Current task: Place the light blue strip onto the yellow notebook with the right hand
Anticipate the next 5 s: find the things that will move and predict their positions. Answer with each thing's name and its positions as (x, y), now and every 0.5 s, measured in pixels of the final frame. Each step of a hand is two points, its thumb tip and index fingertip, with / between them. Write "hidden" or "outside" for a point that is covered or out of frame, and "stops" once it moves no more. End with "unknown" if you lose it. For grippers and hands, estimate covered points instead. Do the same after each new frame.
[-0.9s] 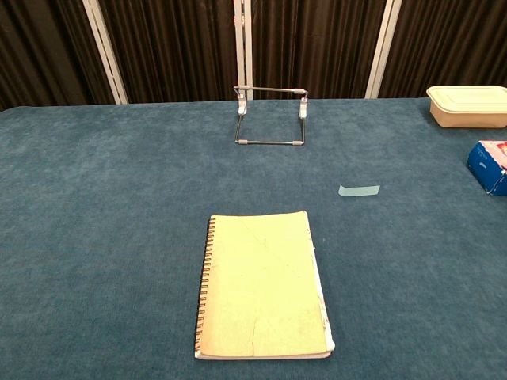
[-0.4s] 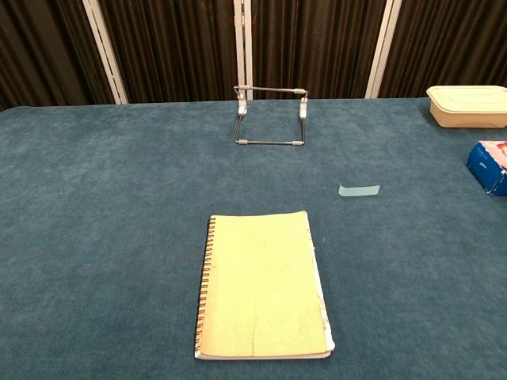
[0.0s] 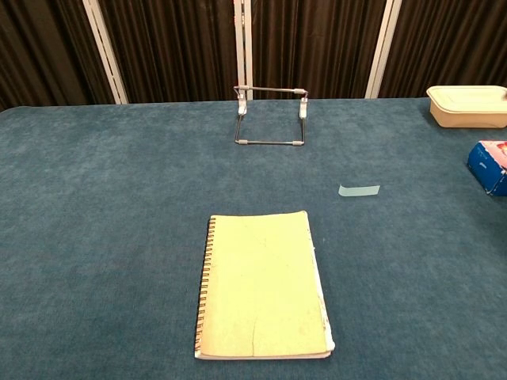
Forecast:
light blue strip: (359, 191) (359, 191) (359, 191) (359, 191) (357, 190) (322, 194) (276, 218) (267, 241) (264, 250) stops
left robot hand: outside outside outside outside outside outside outside outside (0, 162)/(29, 83) (74, 159)/(108, 140) (193, 201)/(223, 224)
right robot hand: outside (415, 164)/(402, 147) (379, 183)/(371, 174) (376, 193)/(370, 185) (373, 189)/(371, 183) (340, 188)/(337, 184) (297, 208)/(285, 197) (311, 236)/(258, 191) (403, 197)/(338, 126) outside outside

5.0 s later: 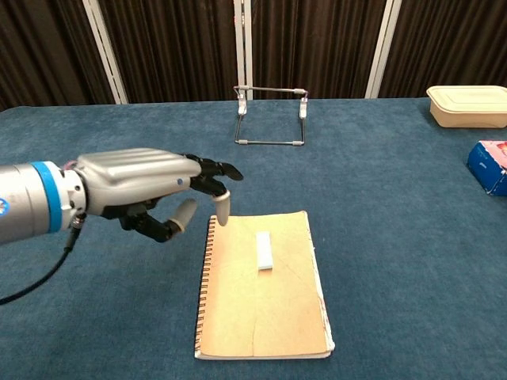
left robot hand: (193, 201)/(223, 224) (232, 237)/(257, 259) (237, 246)/(261, 268) (239, 250)/(262, 272) (241, 250)/(264, 271) (244, 252)/(267, 272) (247, 256)/(268, 276) (247, 257)/(269, 277) (242, 254)/(264, 275) (241, 252)/(263, 273) (219, 185)/(253, 180)

